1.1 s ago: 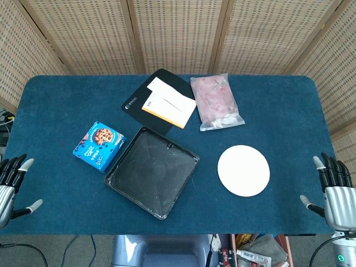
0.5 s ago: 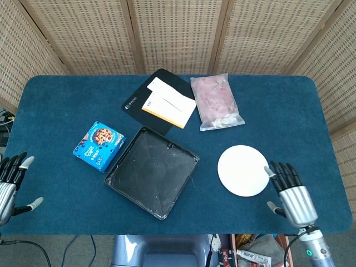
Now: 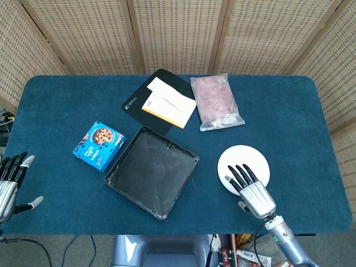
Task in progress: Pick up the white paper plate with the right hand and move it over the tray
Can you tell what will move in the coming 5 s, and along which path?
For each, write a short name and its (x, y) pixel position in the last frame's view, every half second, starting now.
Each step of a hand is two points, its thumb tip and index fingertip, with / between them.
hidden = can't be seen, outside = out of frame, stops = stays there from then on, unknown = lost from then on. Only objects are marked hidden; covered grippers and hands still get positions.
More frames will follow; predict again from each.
white paper plate: (244, 171) (244, 171) (243, 169) (243, 168) (250, 159) (247, 136) (203, 134) (157, 150) (141, 160) (142, 165) (148, 167)
left robot hand: (42, 198)/(33, 157) (42, 197)/(33, 156) (42, 197)/(33, 156) (42, 197)/(34, 156) (40, 196)/(31, 155) (38, 194)/(28, 153) (39, 193)/(29, 152) (39, 191)/(30, 150) stops
right robot hand: (240, 203)/(226, 177) (237, 200)/(224, 177) (236, 194)/(226, 178) (240, 188)/(232, 177) (249, 173)/(244, 166) (249, 152)/(244, 145) (206, 148)/(200, 145) (160, 160)/(152, 158) (143, 167)/(135, 164) (151, 170)/(139, 163) (198, 173)/(179, 154)

